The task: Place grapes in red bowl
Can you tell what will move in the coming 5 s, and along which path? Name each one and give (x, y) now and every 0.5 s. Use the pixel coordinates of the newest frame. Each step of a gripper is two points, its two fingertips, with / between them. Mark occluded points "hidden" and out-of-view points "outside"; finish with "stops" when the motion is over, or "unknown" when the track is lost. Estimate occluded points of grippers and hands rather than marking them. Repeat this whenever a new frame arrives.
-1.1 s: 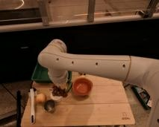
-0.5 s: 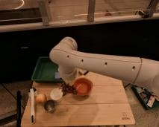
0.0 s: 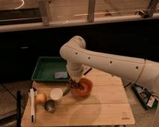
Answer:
bunch of dark grapes: (76, 85) (78, 85) (80, 84) (82, 84) (83, 84) (83, 85) (82, 87) (82, 90) stops
robot's right gripper: (78, 82)/(77, 82) (83, 83)/(82, 82) (84, 83)/(83, 83) (84, 83)/(83, 83) (85, 83)/(84, 83) (88, 86)/(80, 80) (92, 87)/(78, 77) stops

